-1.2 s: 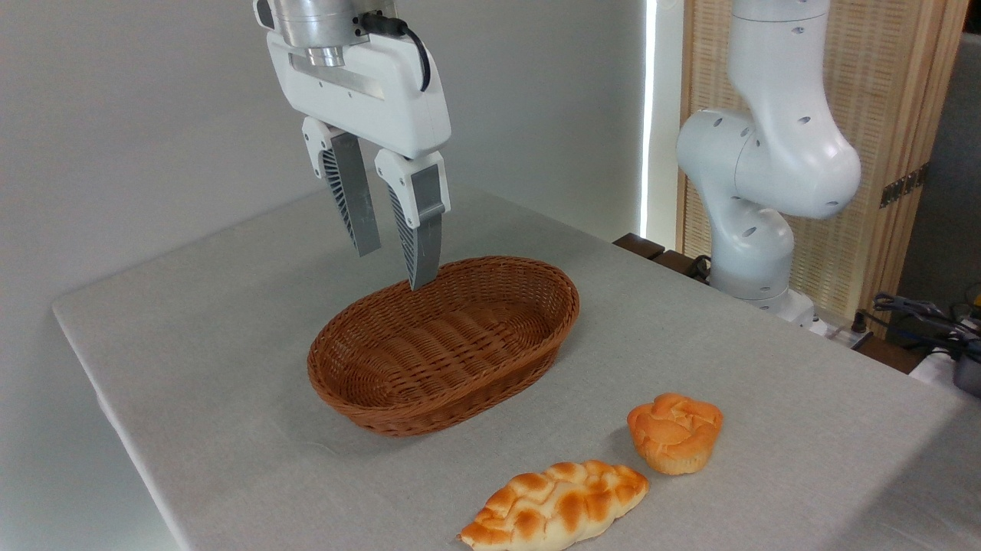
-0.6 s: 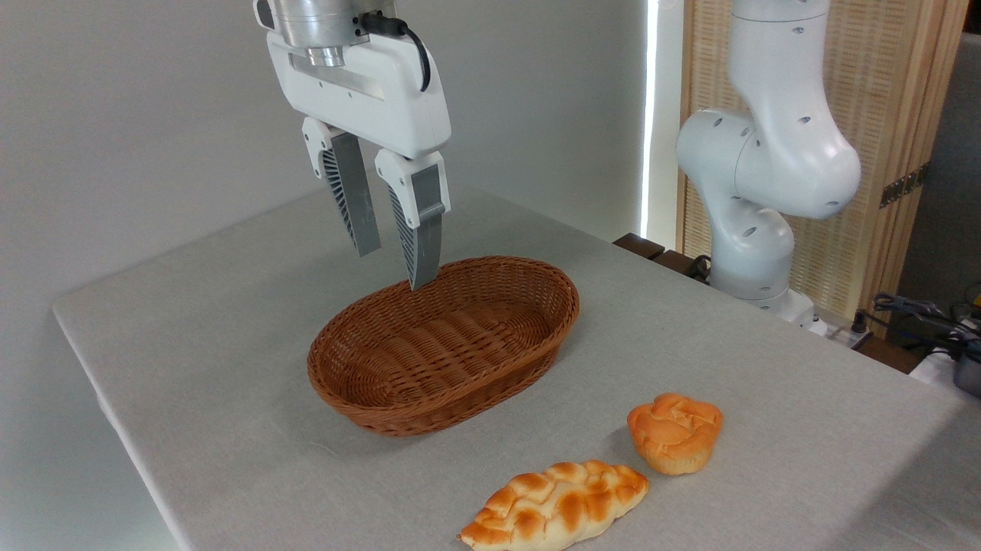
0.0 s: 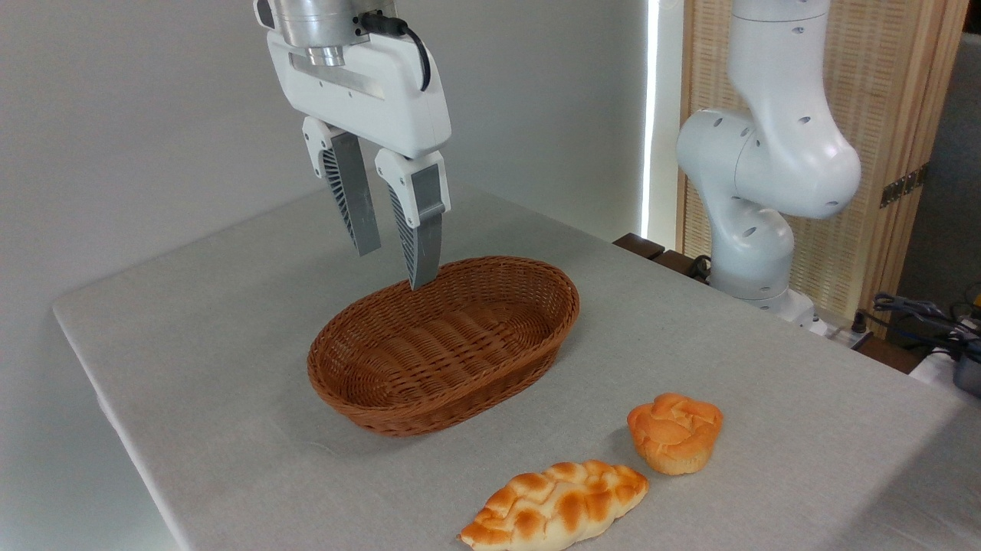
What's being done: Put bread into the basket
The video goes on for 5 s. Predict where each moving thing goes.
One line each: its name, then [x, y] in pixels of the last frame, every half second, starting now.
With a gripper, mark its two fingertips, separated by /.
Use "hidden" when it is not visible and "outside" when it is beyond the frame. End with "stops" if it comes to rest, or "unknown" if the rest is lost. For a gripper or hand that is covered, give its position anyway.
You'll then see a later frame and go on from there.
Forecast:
round orange bread bun: [674, 433] [674, 433] [674, 433] [674, 433] [672, 430] [668, 427] [673, 430] [542, 376] [420, 342] [402, 367] [402, 370]
robot gripper: [369, 253]/[423, 285] [438, 248]/[494, 282] [567, 336]/[626, 378] [628, 381]/[685, 425] [646, 399]/[700, 441] [658, 413]/[708, 453] [661, 418]/[699, 448] [532, 363]/[564, 388] [412, 329]/[439, 350] [387, 339]/[426, 372] [370, 276]/[417, 315]

